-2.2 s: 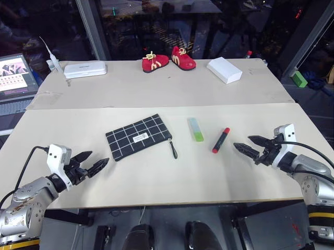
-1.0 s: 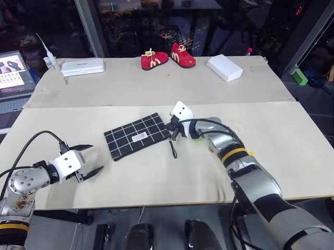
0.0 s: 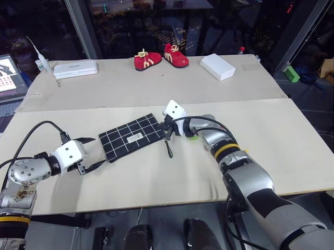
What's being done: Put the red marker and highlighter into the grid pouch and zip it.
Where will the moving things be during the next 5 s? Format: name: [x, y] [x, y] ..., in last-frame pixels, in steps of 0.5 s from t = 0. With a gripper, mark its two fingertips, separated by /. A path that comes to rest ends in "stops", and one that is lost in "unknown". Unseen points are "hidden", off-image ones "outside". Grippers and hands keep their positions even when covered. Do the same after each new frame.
black grid zipper pouch: [133, 137] [134, 137] [136, 137] [138, 136] [140, 134] [144, 131] [150, 129] [150, 128] stops
left gripper: [96, 139]/[107, 160] [102, 139]/[112, 160] [109, 137]/[119, 158] [115, 138]/[124, 156] [118, 142]/[124, 152] [124, 145]/[125, 148] [129, 143]/[130, 145] [129, 142]/[130, 144] [128, 141]/[129, 143] stops
right gripper: [157, 127]/[159, 125] [156, 130]/[157, 128] [157, 130]/[158, 129] [158, 130]/[160, 129] [162, 130]/[163, 128] [164, 130]/[166, 128] [169, 113]/[174, 108] [175, 119]/[182, 112] [177, 128]/[185, 122] [174, 134]/[180, 130] [171, 136]/[172, 135]

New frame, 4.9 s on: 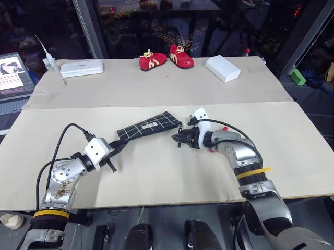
red and black marker: [219, 139] [219, 139] [220, 140] [221, 140] [220, 140] [220, 140] [219, 140] [221, 141] [225, 142] [209, 135] [183, 123]
left gripper: [127, 140]/[128, 142] [128, 138]/[129, 140] [131, 137]/[132, 139] [132, 139]/[133, 141] [131, 142]/[132, 144] [130, 145]/[131, 147] [129, 146]/[130, 148] [129, 146]/[130, 148] [128, 144]/[129, 146] stops
right gripper: [171, 136]/[173, 135] [160, 135]/[161, 133] [144, 137]/[145, 135] [155, 139]/[157, 136] [181, 136]/[186, 134] [208, 133]/[214, 131] [214, 133]/[225, 132] [211, 139]/[224, 137] [219, 139]/[227, 138] [203, 133]/[208, 131] [176, 123]/[178, 119]

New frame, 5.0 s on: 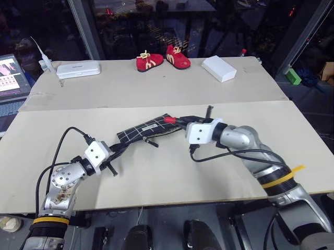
red and black marker: [183, 123] [181, 127] [183, 129] [169, 134] hidden hidden hidden hidden hidden hidden hidden
green highlighter: hidden hidden [194, 129] [194, 129] [195, 129] [195, 129] [195, 129] [192, 130] [190, 129] [195, 128] [186, 138]
right gripper: [176, 123]/[178, 119] [173, 128]/[175, 123] [175, 130]/[176, 126] [155, 137]/[156, 133] [158, 136]/[160, 127] [181, 127]/[187, 116] [194, 121]/[204, 116] [187, 128]/[196, 124] [185, 132]/[192, 128] [192, 131]/[197, 126] [184, 143]/[186, 134]

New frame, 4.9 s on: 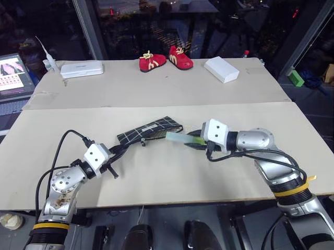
green highlighter: [186, 139] [185, 137] [177, 132] [163, 131] [156, 140] hidden hidden hidden hidden hidden hidden
left gripper: [128, 145]/[129, 147] [128, 145]/[129, 147] [129, 143]/[130, 145] [131, 144]/[133, 146] [132, 144]/[133, 146] [132, 143]/[133, 145] [134, 144]/[135, 146] stops
right gripper: [184, 144]/[186, 134] [183, 142]/[185, 133] [175, 136]/[177, 127] [149, 137]/[151, 128] [149, 143]/[152, 130] [161, 140]/[165, 117] [145, 153]/[159, 141] [137, 151]/[148, 137] [143, 142]/[145, 140] [171, 141]/[172, 139] [167, 146]/[171, 141]

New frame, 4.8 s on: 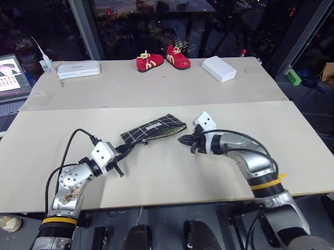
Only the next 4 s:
black grid zipper pouch: [154, 129] [157, 127] [158, 127] [159, 127] [161, 130] [162, 130] [166, 132] [178, 143] [178, 146]
left gripper: [134, 144]/[135, 146] [134, 137]/[135, 140] [134, 137]/[135, 140] [135, 137]/[136, 139] [136, 137]/[137, 139] [135, 137]/[137, 139] [142, 144]/[143, 146] [150, 149]/[151, 151] [146, 139]/[153, 151]
right gripper: [177, 140]/[179, 138] [150, 156]/[159, 145] [135, 143]/[143, 132] [141, 138]/[143, 136] [176, 141]/[177, 140] [192, 141]/[200, 133] [213, 147]/[222, 135] [224, 150]/[235, 138] [228, 148]/[240, 136]

